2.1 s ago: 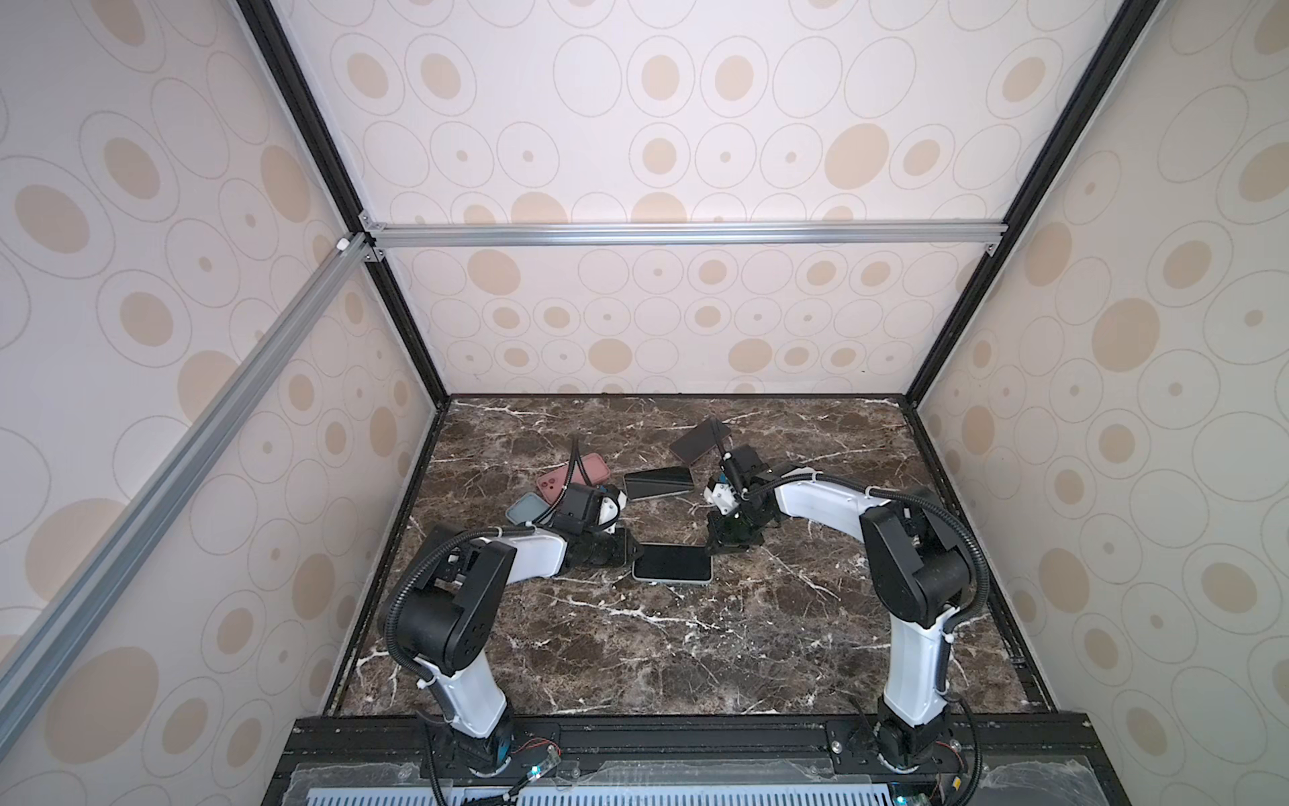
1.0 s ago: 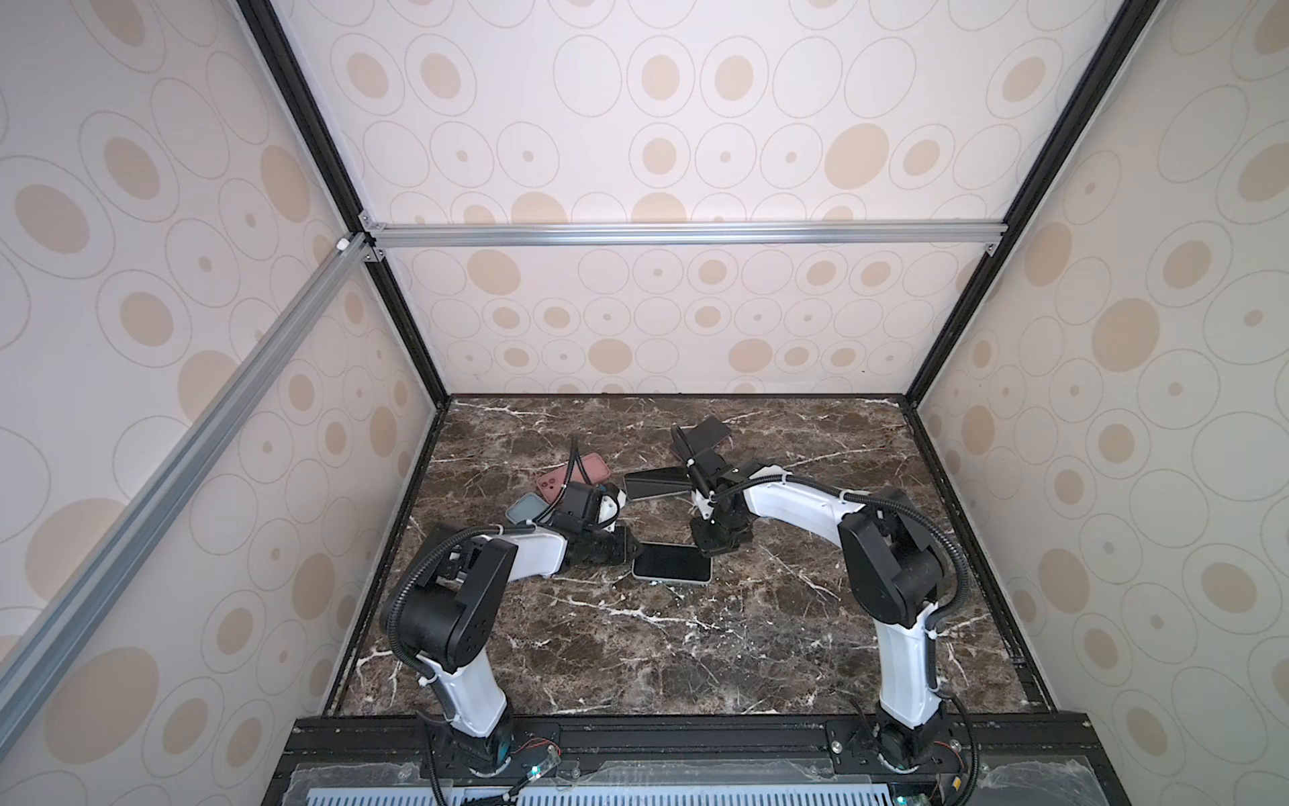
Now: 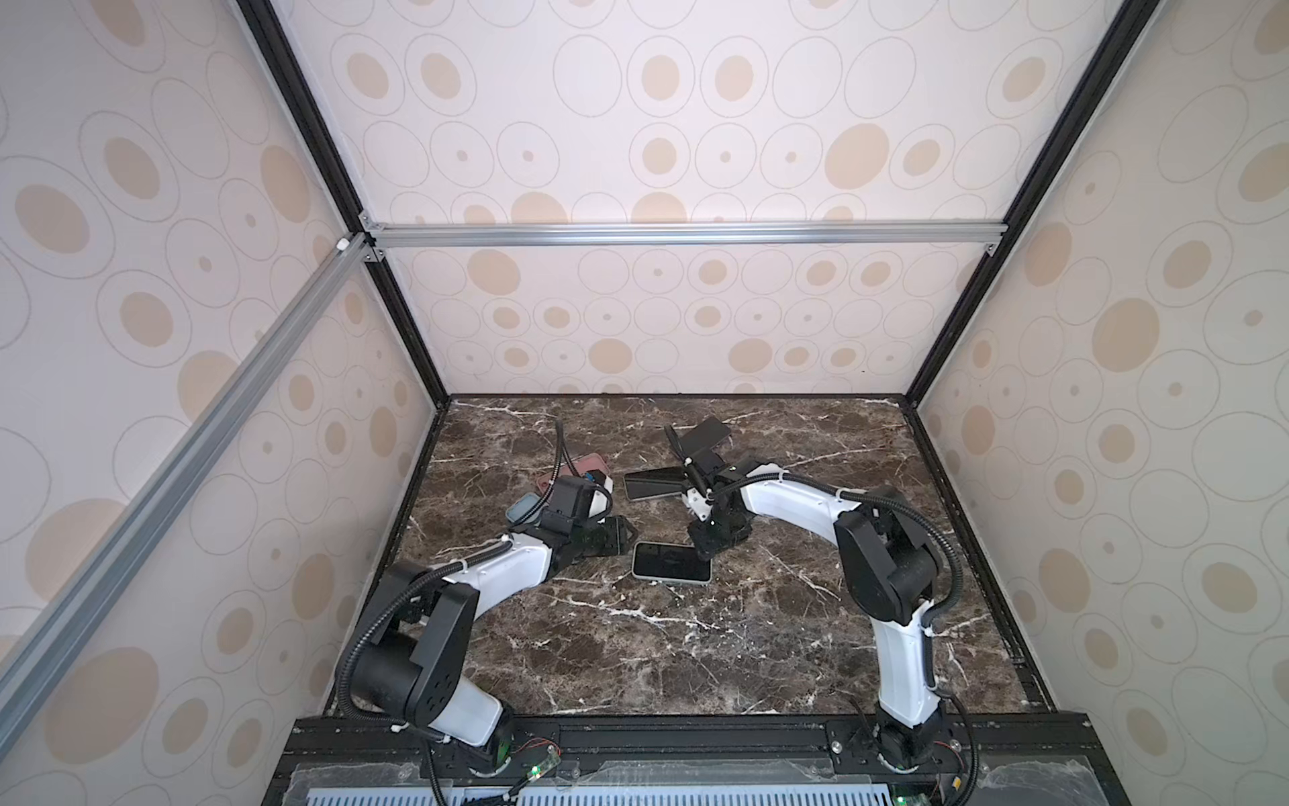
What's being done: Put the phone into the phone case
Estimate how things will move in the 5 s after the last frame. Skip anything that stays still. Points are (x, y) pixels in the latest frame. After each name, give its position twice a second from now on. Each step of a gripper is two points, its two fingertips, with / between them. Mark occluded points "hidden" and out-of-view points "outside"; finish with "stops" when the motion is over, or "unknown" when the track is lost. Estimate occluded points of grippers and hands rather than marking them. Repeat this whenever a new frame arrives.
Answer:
black phone in pale-rimmed case: (673, 562) (673, 562) (673, 562) (673, 562) (674, 559) (692, 540) (764, 499) (812, 476) (826, 473) stops
robot's left gripper: (616, 535)/(636, 534) (573, 520)/(619, 515) (539, 515)/(590, 506) (525, 512)/(578, 503) (525, 516)/(578, 508) (536, 523)/(588, 517) (550, 521)/(600, 518) (553, 524)/(602, 521) (551, 526)/(601, 523) (546, 530)/(596, 525) (539, 537)/(590, 530)
robot's right gripper: (699, 557)/(720, 547) (683, 576)/(707, 545) (677, 581)/(697, 542) (675, 585)/(686, 543) (672, 581)/(681, 549) (683, 556)/(705, 534) (749, 504)/(781, 497) (802, 474)/(835, 474) (810, 475)/(842, 476) stops

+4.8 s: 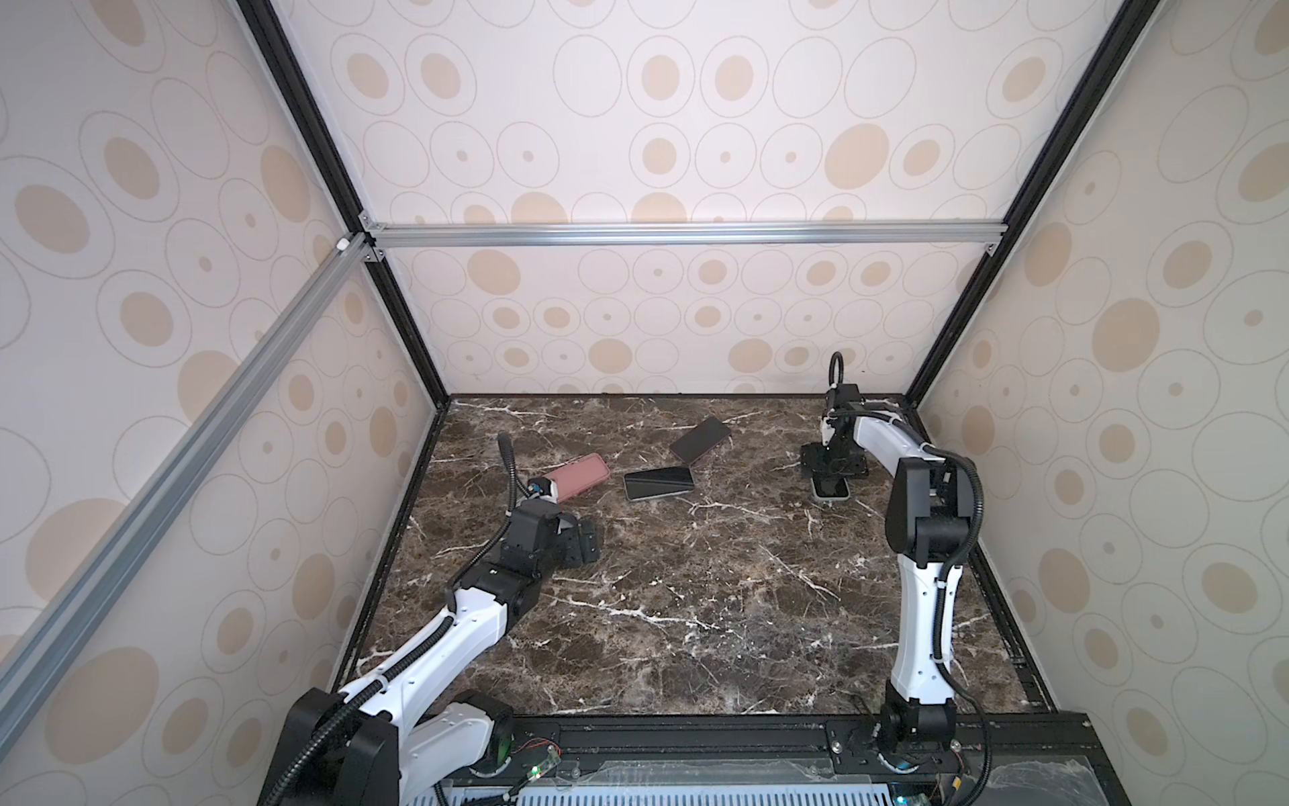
light blue phone case: (542, 520) (542, 520) (542, 520) (542, 521) (541, 525) (544, 524) (593, 509) (671, 534) (687, 566) (697, 576) (699, 580)
robot's left gripper: (542, 534)/(593, 527) (528, 542)/(578, 533) (511, 547)/(550, 532) (520, 547)/(540, 539) (523, 543)/(528, 541) (521, 547)/(523, 546) (564, 514)/(565, 514) (644, 529)/(645, 530) (664, 554)/(665, 556) (674, 563)/(675, 565) (675, 564)/(679, 570)
robot's right gripper: (805, 476)/(844, 478) (811, 473)/(857, 474) (758, 510)/(794, 502) (742, 518)/(776, 510) (738, 517)/(772, 511) (734, 519)/(767, 512) (737, 518)/(769, 512) (762, 530)/(798, 523) (764, 555)/(800, 550) (750, 555)/(782, 552) (745, 559)/(775, 557)

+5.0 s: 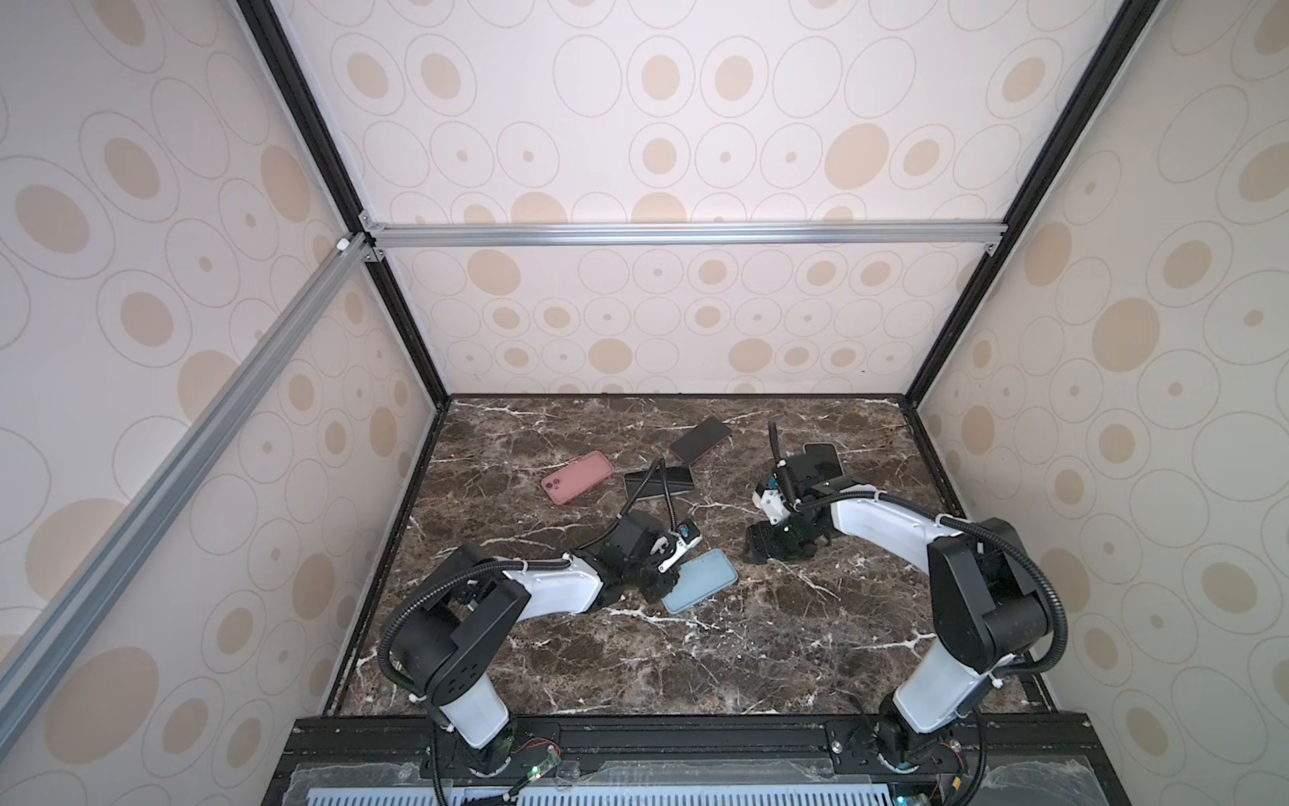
robot's left gripper: (675, 564)/(679, 570) (666, 535)/(688, 549) (639, 578)/(674, 581) (656, 604)/(677, 601) (665, 576)/(684, 573) (664, 567)/(684, 565) (658, 572)/(678, 570) (616, 563)/(650, 557) (566, 541)/(613, 534) (551, 547)/(601, 540) (550, 539)/(601, 534)
robot's right gripper: (745, 559)/(775, 557) (736, 558)/(761, 557) (724, 560)/(745, 558) (719, 569)/(737, 568) (725, 575)/(742, 574) (726, 579)/(743, 578) (721, 576)/(738, 575) (721, 570)/(754, 560) (700, 520)/(725, 485) (668, 496)/(678, 458) (664, 493)/(670, 455)

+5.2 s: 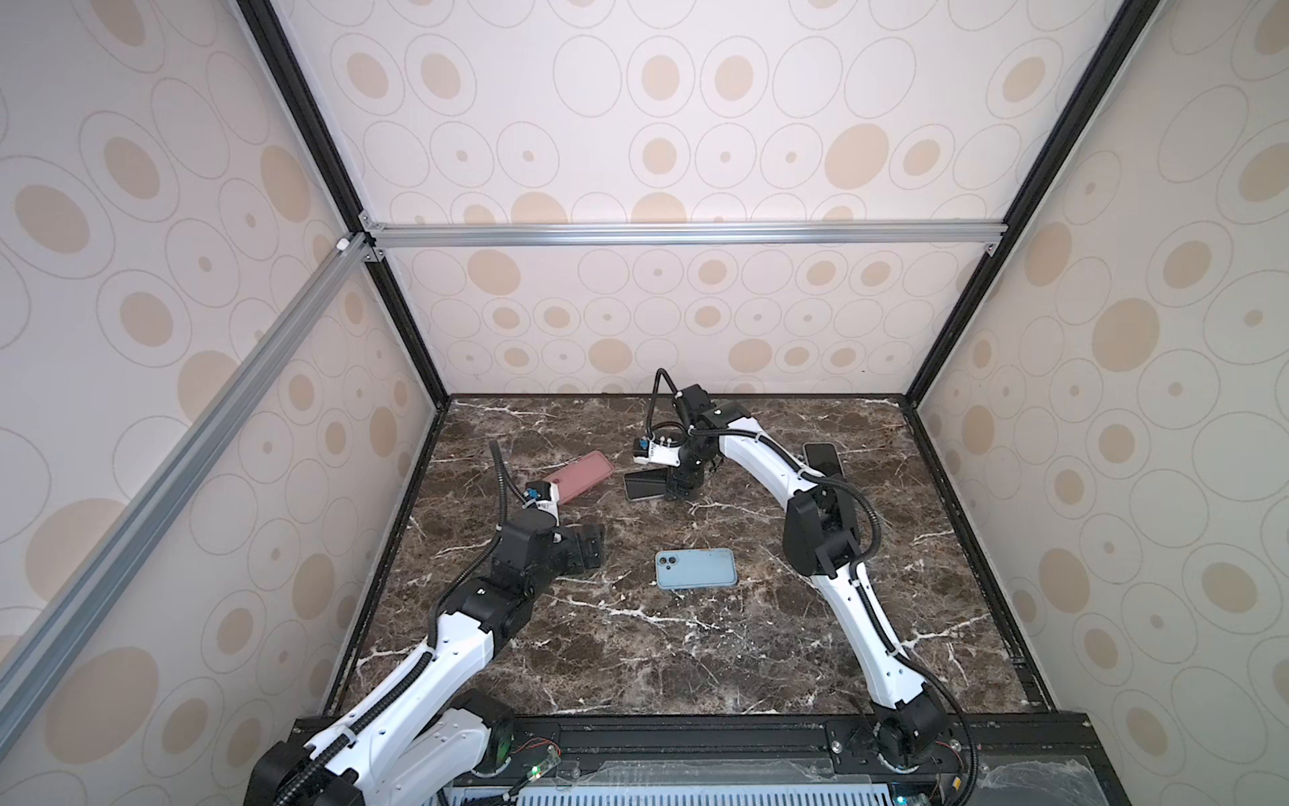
bare black phone: (659, 482) (659, 482) (659, 482) (659, 482) (659, 482) (659, 482) (659, 482) (660, 483) (660, 483) (665, 494) (670, 508)
robot's left gripper: (550, 533)/(600, 528) (550, 532)/(598, 528) (547, 529)/(594, 525) (546, 527)/(592, 527) (585, 476)/(629, 495) (624, 438)/(650, 474) (632, 464)/(646, 502) (640, 464)/(651, 501) (648, 475)/(656, 507) (649, 481)/(657, 505) (656, 498)/(667, 523)
robot's right gripper: (665, 499)/(669, 461) (663, 502)/(665, 464) (667, 510)/(668, 474) (668, 508)/(675, 476) (707, 468)/(743, 440) (759, 532)/(804, 515) (762, 541)/(807, 527) stops

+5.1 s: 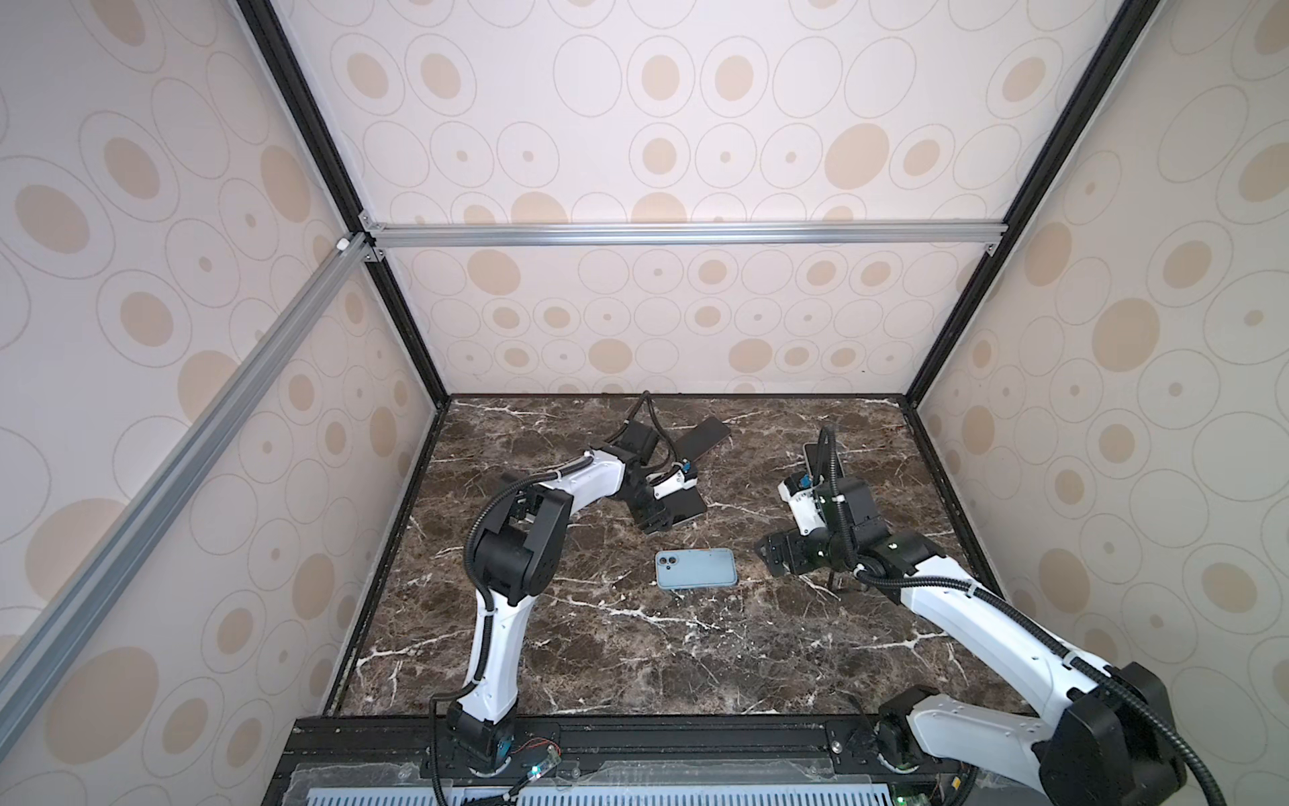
bare black phone: (671, 510) (669, 523) (673, 506) (688, 511) (700, 523) (703, 529) (706, 534) (709, 535) (710, 546) stops
robot's left gripper: (657, 502)/(669, 528) (653, 519)/(668, 545) (656, 498)/(672, 525) (672, 501)/(687, 532) (683, 514)/(696, 548) (685, 514)/(699, 549) (688, 514)/(700, 542) (661, 506)/(695, 537) (648, 527)/(685, 537) (642, 557)/(669, 557) (644, 573)/(661, 572)
robot's right gripper: (757, 548)/(801, 534) (740, 538)/(769, 533) (735, 522)/(760, 521) (733, 511)/(752, 514) (727, 513)/(742, 517) (725, 517)/(731, 519) (726, 521)/(728, 522) (735, 520)/(737, 520) (729, 538)/(732, 539) (724, 538)/(727, 538) (717, 543)/(720, 544)

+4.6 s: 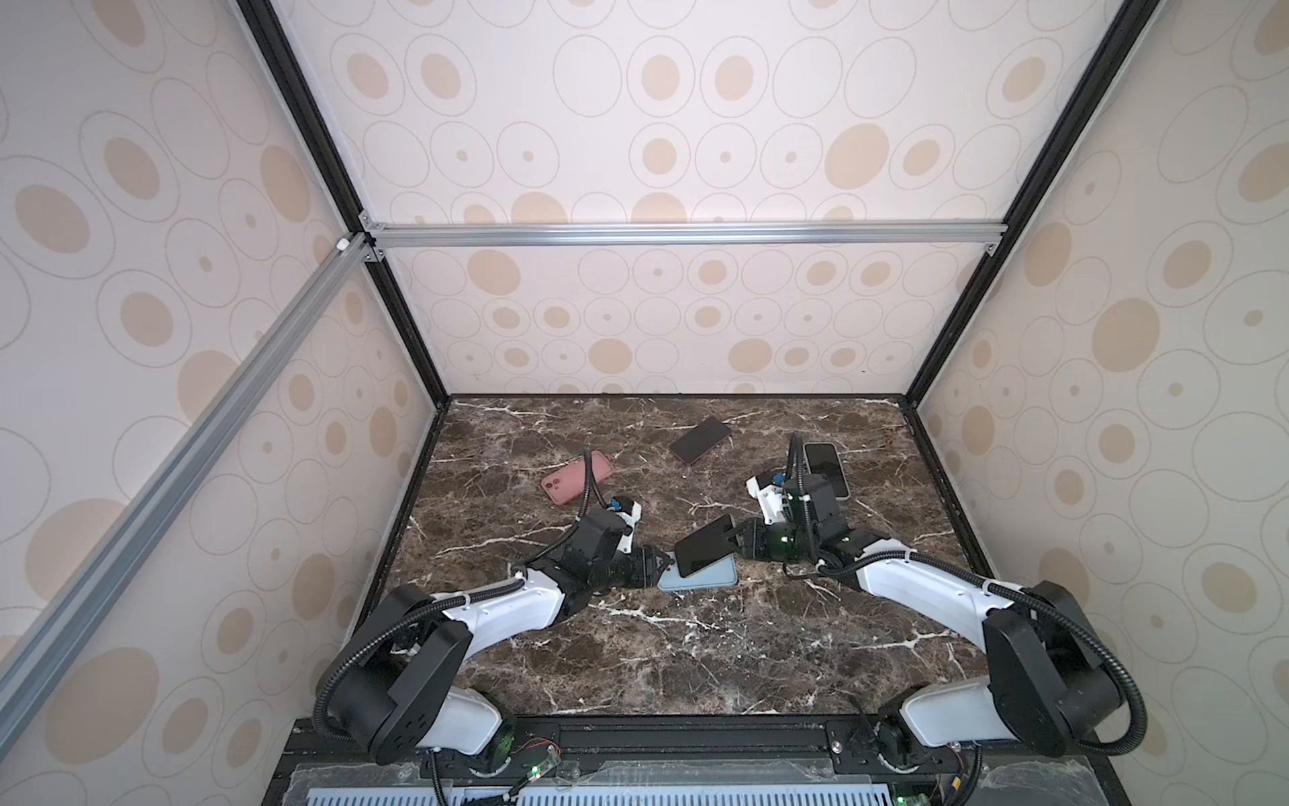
bare black phone: (707, 544) (699, 548) (693, 552) (692, 555) stops
robot's right gripper: (723, 539)/(726, 539) (715, 544)/(718, 544) (712, 546)/(715, 546) (707, 546)/(710, 547) (711, 563)/(723, 566) (719, 571)/(738, 572) (727, 570)/(740, 570) (729, 577)/(736, 577) stops

